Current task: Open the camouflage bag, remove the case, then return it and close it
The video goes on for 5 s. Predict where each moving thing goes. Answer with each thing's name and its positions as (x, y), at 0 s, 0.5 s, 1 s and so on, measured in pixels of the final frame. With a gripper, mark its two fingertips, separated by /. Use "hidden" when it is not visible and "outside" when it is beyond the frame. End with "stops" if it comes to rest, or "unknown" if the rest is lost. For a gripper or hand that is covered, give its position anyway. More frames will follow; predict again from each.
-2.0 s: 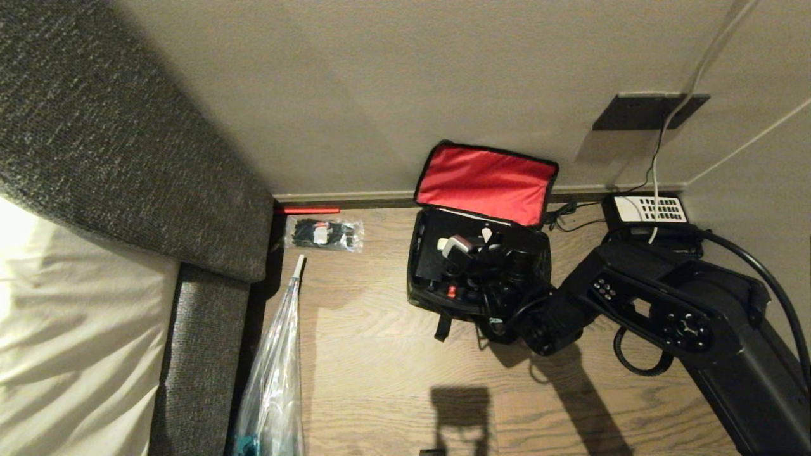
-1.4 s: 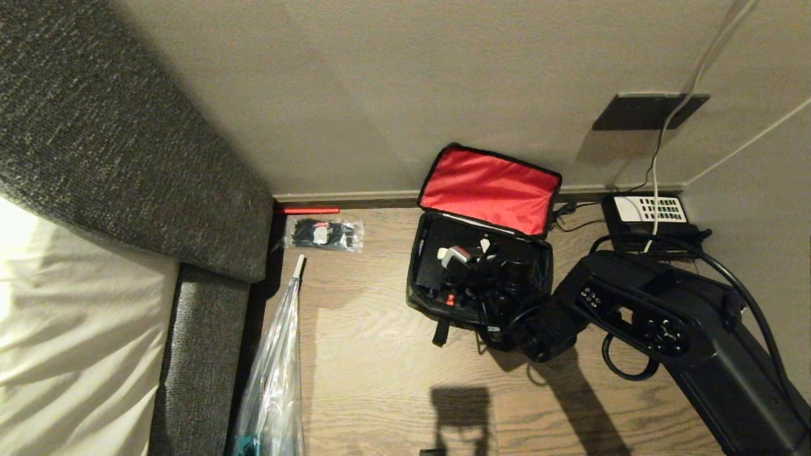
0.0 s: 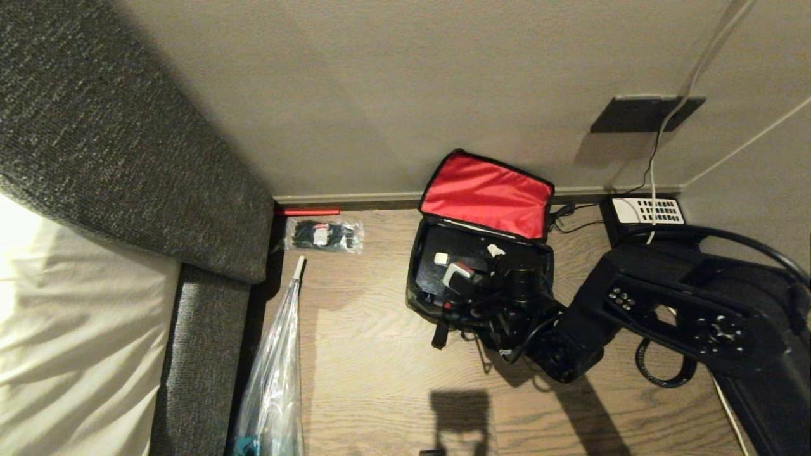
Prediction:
robot's right gripper: (473, 283)/(488, 249) (497, 289)/(529, 246) (543, 264)/(591, 273) (548, 220)/(576, 259) (553, 209)/(578, 244) (552, 206)/(577, 240) (559, 201)/(576, 230) (565, 216)/(565, 217) (568, 216)/(569, 216) (574, 246)/(574, 246) (568, 220)/(573, 225)

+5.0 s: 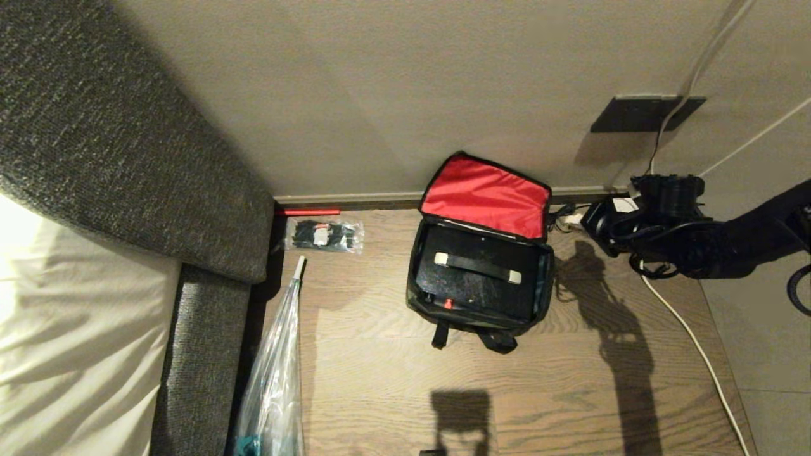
robot's right gripper: (568, 220)/(573, 225) (549, 200)/(561, 221) (535, 208)/(554, 229) (533, 211)/(554, 231) (532, 215)/(542, 224) (534, 223)/(535, 224) (537, 216)/(538, 217) (536, 227)/(537, 227) (539, 235)/(540, 235) (532, 242)/(544, 242) (524, 255)/(542, 252)

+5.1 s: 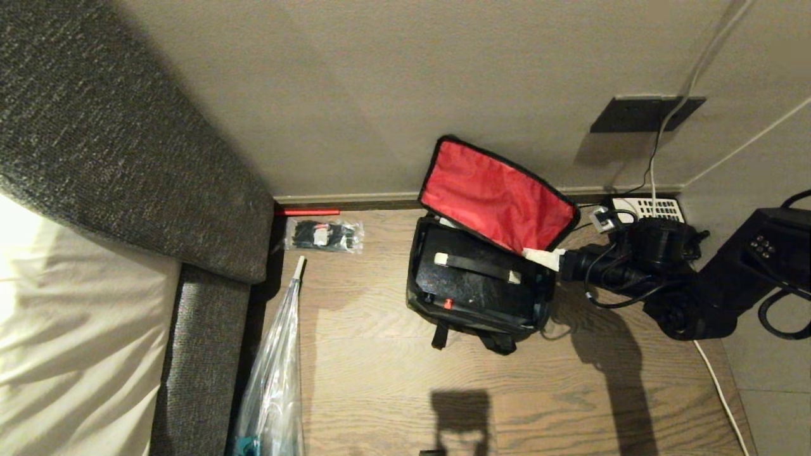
camouflage bag with red lining: (484, 246) (476, 268) (474, 275) stops
robot's right gripper: (523, 256)/(541, 252) (527, 286)/(543, 279) (574, 342)/(580, 317) (580, 307)/(586, 311) (609, 320)/(610, 320) (695, 383)/(695, 383) outside outside outside stops

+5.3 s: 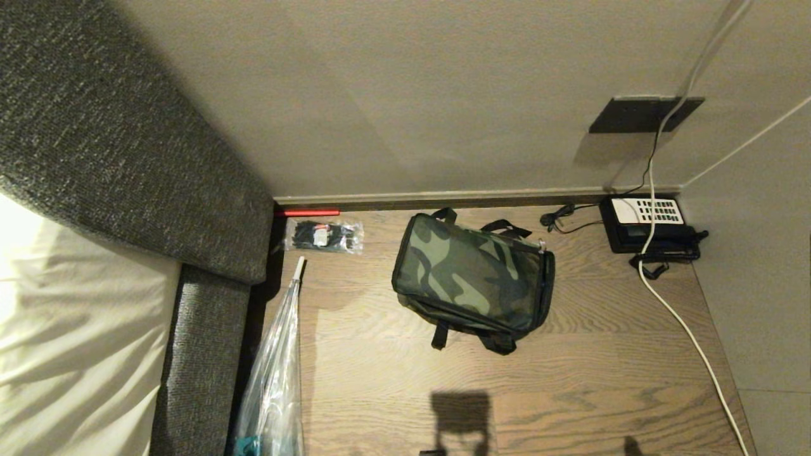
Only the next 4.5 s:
camouflage bag with red lining: (474, 276) (474, 276) (471, 291) (467, 308) (465, 325) (463, 343) (463, 362) (463, 378) (463, 389) (463, 389)

